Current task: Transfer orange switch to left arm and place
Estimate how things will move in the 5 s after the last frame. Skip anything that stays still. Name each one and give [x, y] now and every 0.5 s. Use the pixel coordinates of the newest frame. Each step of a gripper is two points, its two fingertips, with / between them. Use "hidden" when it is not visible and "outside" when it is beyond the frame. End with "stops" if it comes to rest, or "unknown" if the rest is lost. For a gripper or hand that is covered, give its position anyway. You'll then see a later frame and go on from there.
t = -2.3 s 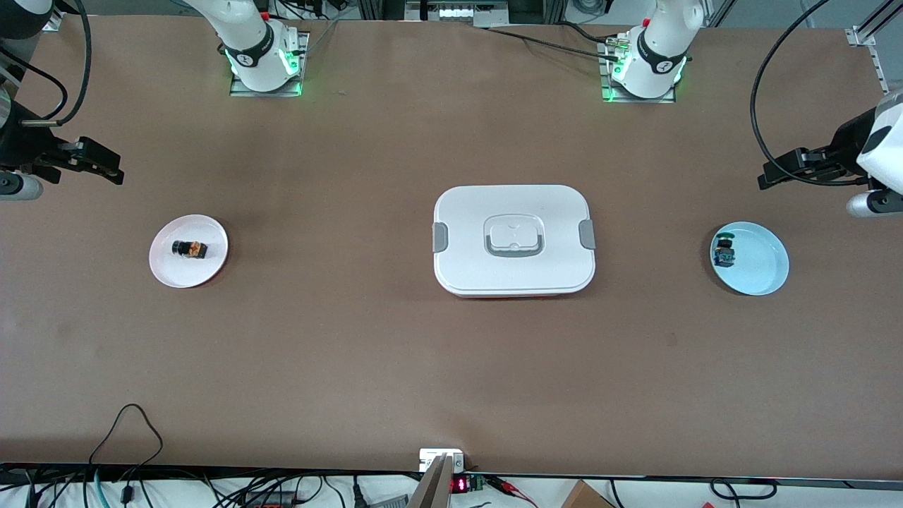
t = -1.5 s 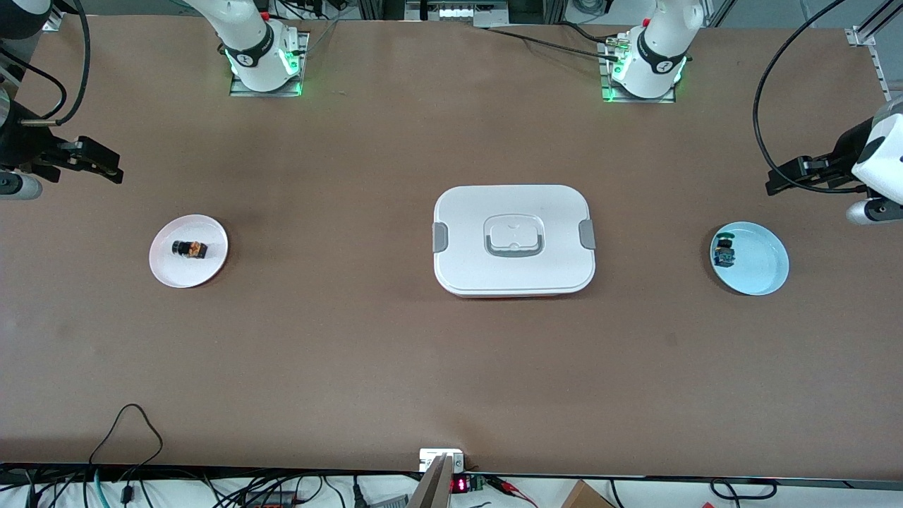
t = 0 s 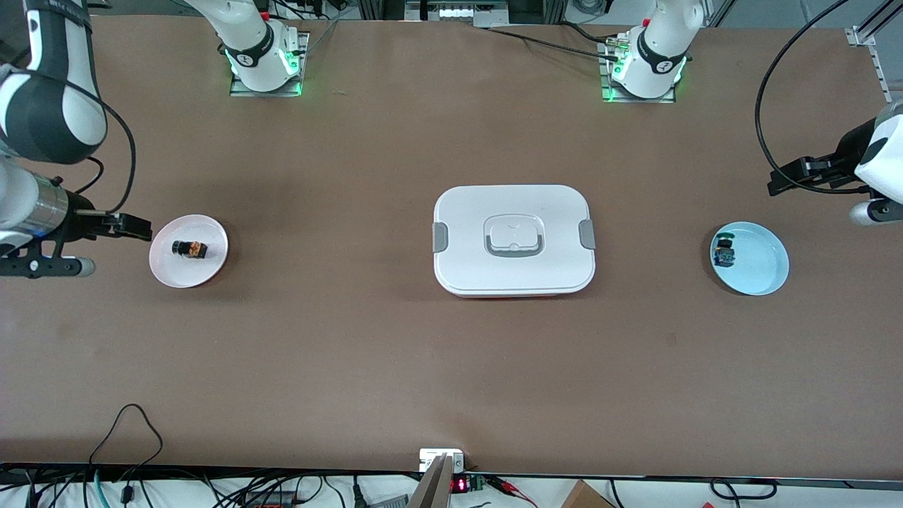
orange and black switch: [189, 248] [189, 248] [189, 248] [189, 248] [189, 248] [190, 248] [192, 247] [193, 244] [190, 239] [207, 232] [257, 215]
robot's right gripper: [97, 236]/[147, 237] [111, 255]/[154, 255] [147, 254]/[185, 254] [167, 253]/[203, 255] [178, 252]/[213, 253] [177, 252]/[212, 253] [176, 247]/[211, 250] [179, 240]/[206, 243] [173, 239]/[202, 239] [177, 235]/[209, 230] [240, 229]/[271, 213]

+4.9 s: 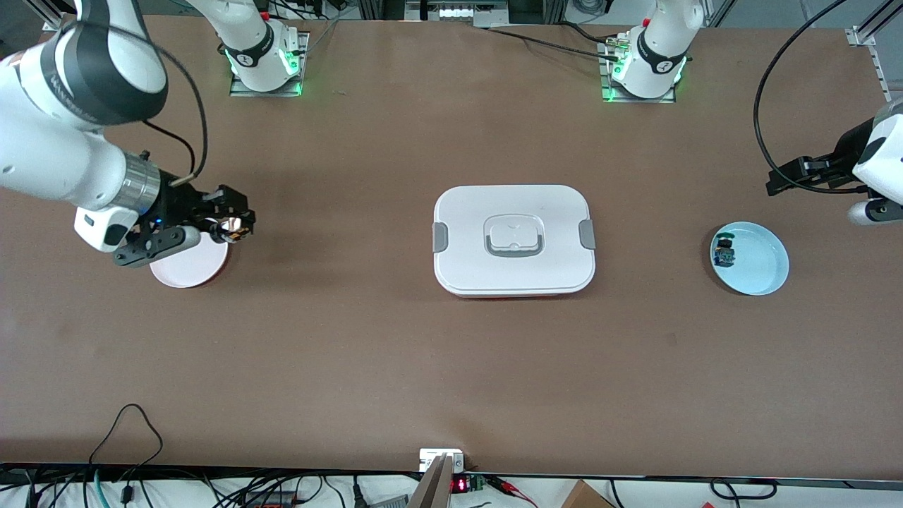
orange and black switch: [234, 226] [315, 187] [396, 148] [464, 119] [486, 120] [498, 120] [501, 122] [501, 123] [501, 124] [501, 125] [516, 127]
robot's left gripper: [770, 190]/[826, 184] [754, 188]/[806, 184] [726, 196]/[770, 194] [723, 157]/[748, 158] [687, 137]/[681, 141] [591, 111]/[592, 114] [537, 96]/[547, 97] [498, 107]/[512, 115] [498, 113]/[508, 120] [497, 116]/[504, 121] [502, 121]/[509, 126]
robot's right gripper: [221, 230]/[251, 219] [334, 211]/[363, 183] [421, 163]/[444, 123] [463, 142]/[474, 97] [487, 151]/[491, 105] [508, 144]/[512, 98] [511, 148]/[514, 103] [511, 148]/[514, 103] [510, 149]/[514, 104] [509, 150]/[513, 105] [501, 159]/[507, 98]

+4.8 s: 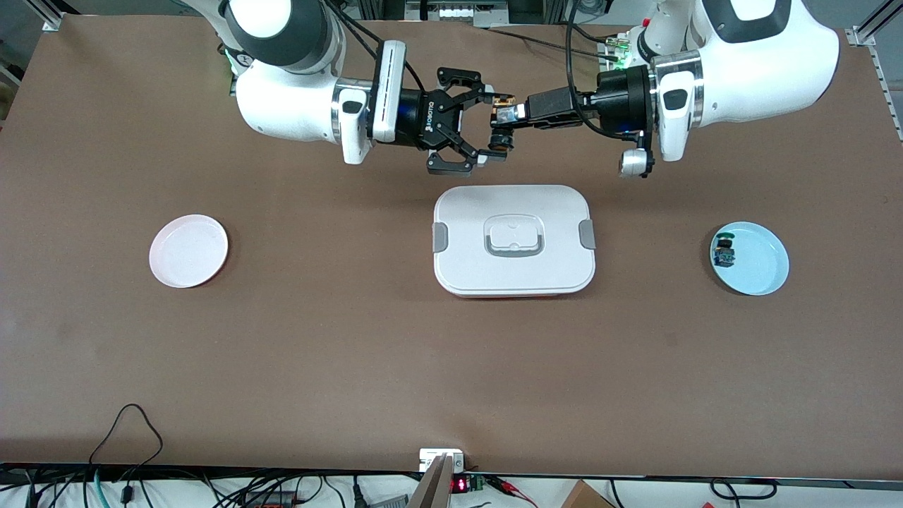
orange and black switch: [501, 126] [536, 130] [697, 159] [770, 175] [787, 218] [767, 233] [762, 245] [760, 255] stops
robot's left gripper: [498, 117]/[504, 122] [529, 124]/[534, 127] [693, 157]/[699, 158] [776, 169]/[794, 169] [781, 214]/[801, 217] [759, 228]/[779, 230] [760, 245]/[780, 247] [751, 251]/[773, 254] [760, 266]/[802, 269] [785, 268]/[834, 272] [784, 242]/[837, 255]
robot's right gripper: [507, 154]/[511, 102] [492, 167]/[501, 106] [435, 209]/[450, 151] [378, 219]/[387, 159] [327, 203]/[324, 147] [294, 186]/[288, 137] [252, 189]/[265, 154] [157, 187]/[195, 162] [96, 191]/[148, 182] [76, 195]/[128, 194] [79, 186]/[133, 188]

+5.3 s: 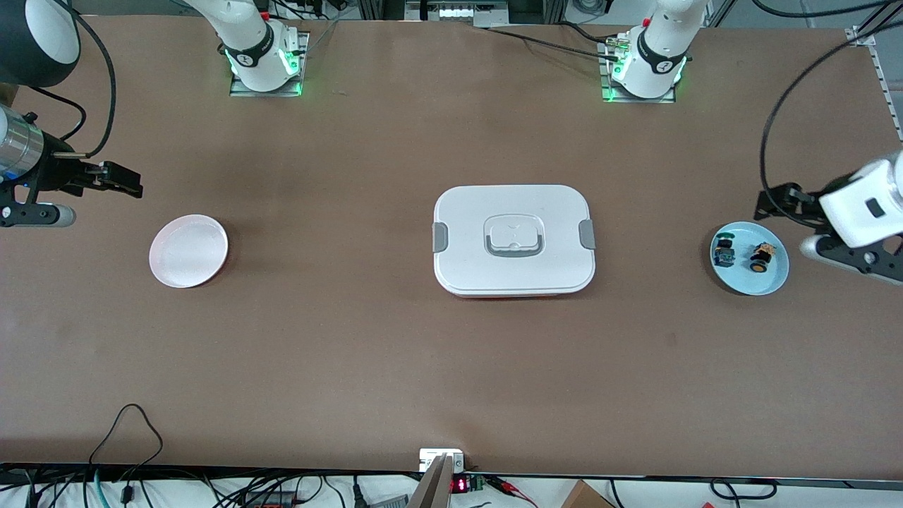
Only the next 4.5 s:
robot's left gripper: [759, 216]/[814, 233] [740, 186]/[798, 199] [740, 186]/[798, 199] [740, 185]/[797, 197] [739, 187]/[795, 199] [739, 187]/[795, 199] [737, 190]/[792, 201] [747, 187]/[800, 192] [748, 176]/[802, 180] [752, 168]/[806, 172]

